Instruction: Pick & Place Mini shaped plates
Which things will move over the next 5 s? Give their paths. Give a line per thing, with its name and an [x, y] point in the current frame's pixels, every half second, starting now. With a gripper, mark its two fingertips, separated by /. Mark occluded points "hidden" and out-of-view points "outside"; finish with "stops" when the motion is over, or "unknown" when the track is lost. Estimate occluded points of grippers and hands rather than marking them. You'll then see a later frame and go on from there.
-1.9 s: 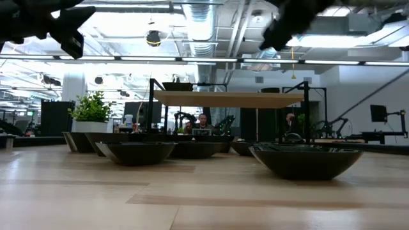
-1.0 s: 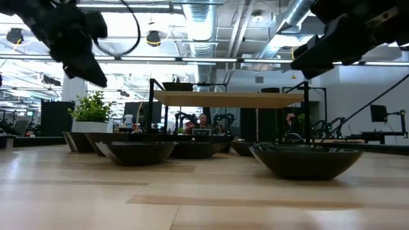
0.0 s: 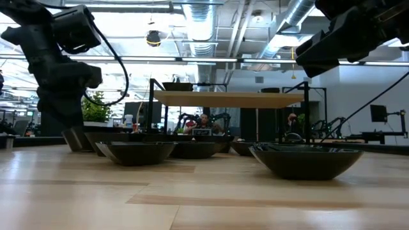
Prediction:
small black square plate: [87, 141] [87, 142] [86, 142] [82, 141] [78, 142] [79, 142] stops
robot's left gripper: [81, 163]/[84, 162] [83, 164]/[85, 163] [96, 156]/[97, 156] [87, 172]/[88, 173] [93, 162]/[95, 162] [95, 156]/[99, 156] [81, 162]/[86, 163] [100, 154]/[103, 154] [98, 154]/[95, 153] [94, 152]/[88, 155] [91, 168]/[83, 176]
robot's right gripper: [304, 59]/[298, 63] [303, 56]/[297, 60] [303, 57]/[297, 61] [304, 57]/[297, 61] [304, 57]/[298, 61] [304, 57]/[298, 61] [306, 61]/[299, 65] [306, 61]/[299, 65] [306, 61]/[299, 65] [306, 61]/[299, 65] [306, 84]/[299, 87]

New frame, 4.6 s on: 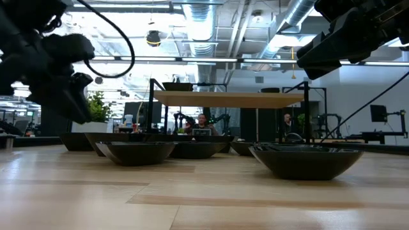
small black square plate: [82, 142] [82, 142] [82, 142] [82, 142] [82, 142] [88, 136] [97, 125] [131, 70] [167, 49] [184, 60] [183, 73]
robot's left gripper: [93, 157]/[87, 161] [93, 166]/[84, 173] [91, 161]/[84, 168] [88, 168]/[83, 176] [86, 171]/[84, 174] [87, 171]/[87, 171] [96, 155]/[96, 155] [129, 99]/[129, 99] [168, 74]/[168, 74] [186, 87]/[186, 87] [182, 96]/[182, 96]
robot's right gripper: [306, 61]/[299, 65] [304, 90]/[298, 92] [303, 92]/[297, 94] [302, 91]/[296, 93] [302, 90]/[296, 93] [302, 91]/[296, 93] [302, 91]/[296, 93] [302, 91]/[296, 93] [303, 91]/[296, 93] [303, 91]/[296, 93] [305, 93]/[299, 95]

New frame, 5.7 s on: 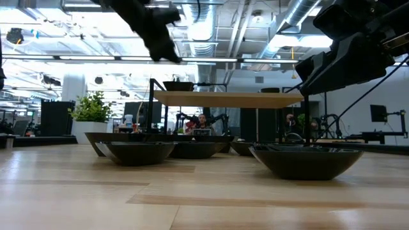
small black square plate: [115, 144] [115, 144] [115, 144] [115, 144] [115, 144] [115, 144] [115, 144] [115, 144] [114, 144] [119, 120] [133, 61]
robot's left gripper: [177, 85]/[178, 88] [141, 75]/[135, 76] [120, 132]/[113, 135] [106, 158]/[98, 164] [104, 172]/[92, 180] [104, 178]/[91, 188] [101, 185]/[89, 193] [102, 184]/[97, 188] [101, 185]/[100, 186] [99, 177]/[99, 177] [119, 93]/[119, 93]

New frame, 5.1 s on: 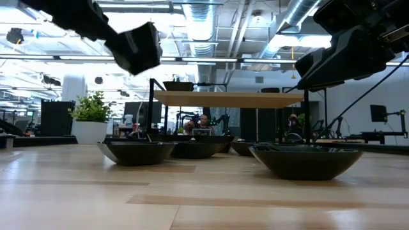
small black square plate: [136, 49] [148, 26] [160, 11] [171, 20] [179, 46] [183, 69] [180, 76] [178, 80] [177, 84] stops
robot's left gripper: [121, 82]/[121, 82] [136, 51]/[136, 51] [154, 30]/[154, 30] [163, 36]/[163, 36] [182, 84]/[182, 84] [175, 94]/[175, 94] [172, 100]/[172, 100] [170, 98]/[170, 101] [164, 95]/[165, 100] [170, 70]/[168, 68] [155, 127]/[150, 131]

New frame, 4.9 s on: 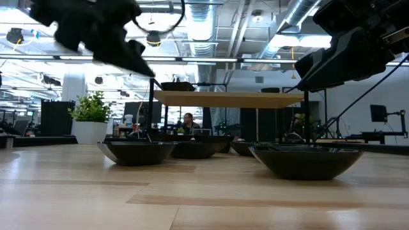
small black square plate: [170, 144] [170, 144] [170, 144] [170, 144] [170, 144] [170, 144] [169, 144] [169, 138] [173, 92] [174, 51] [168, 32]
robot's left gripper: [155, 116]/[150, 118] [167, 133]/[166, 135] [168, 160]/[167, 164] [166, 166]/[165, 171] [162, 169]/[161, 174] [159, 172]/[158, 177] [159, 174]/[158, 175] [159, 173]/[159, 173] [165, 146]/[165, 146] [162, 73]/[162, 73] [158, 59]/[158, 59]

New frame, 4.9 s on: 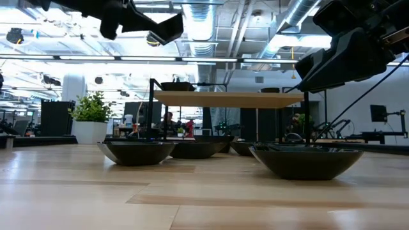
small black square plate: [167, 30] [172, 39] [182, 64] [179, 73] [178, 82] [176, 85] [176, 85] hidden hidden hidden hidden
robot's left gripper: [157, 57]/[157, 57] [161, 67]/[161, 67] [170, 89]/[170, 90] [170, 99]/[170, 99] [169, 98]/[168, 101] [161, 88]/[163, 91] [145, 91]/[138, 89] [174, 84]/[170, 82] [201, 119]/[199, 120] [210, 144]/[207, 146] [211, 163]/[209, 166]
robot's right gripper: [306, 87]/[300, 90] [298, 88]/[293, 91] [294, 85]/[291, 88] [300, 81]/[297, 85] [300, 81]/[297, 85] [301, 81]/[298, 85] [303, 79]/[299, 83] [296, 80]/[293, 83] [300, 84]/[297, 87] [306, 83]/[302, 86] [313, 83]/[309, 86]

